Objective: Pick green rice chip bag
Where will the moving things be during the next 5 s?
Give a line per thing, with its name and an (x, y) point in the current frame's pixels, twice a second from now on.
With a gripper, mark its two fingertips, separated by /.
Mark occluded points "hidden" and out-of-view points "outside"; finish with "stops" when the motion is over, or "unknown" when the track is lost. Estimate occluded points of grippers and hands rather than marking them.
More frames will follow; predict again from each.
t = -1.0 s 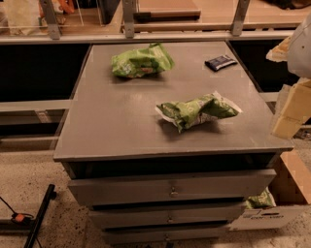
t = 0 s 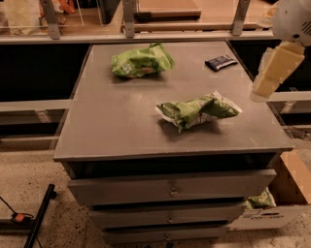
robot gripper: (257, 99)/(259, 23) (239, 82)/(248, 9) (227, 77)/(238, 8) (215, 74)/(223, 8) (195, 70)/(197, 14) (183, 73)/(185, 18) (174, 77)/(179, 23) (168, 78)/(170, 32) (163, 72)/(163, 45) (159, 68)/(160, 49) (160, 61)/(161, 48)

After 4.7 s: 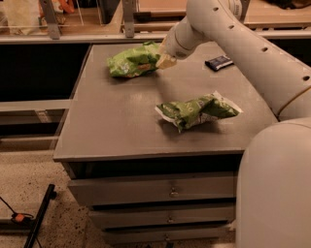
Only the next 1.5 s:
green rice chip bag: (137, 60) (142, 58) (147, 57) (150, 56)
robot gripper: (158, 66)/(158, 50) (162, 58)/(162, 46) (165, 49)/(165, 42) (168, 44)/(167, 40)

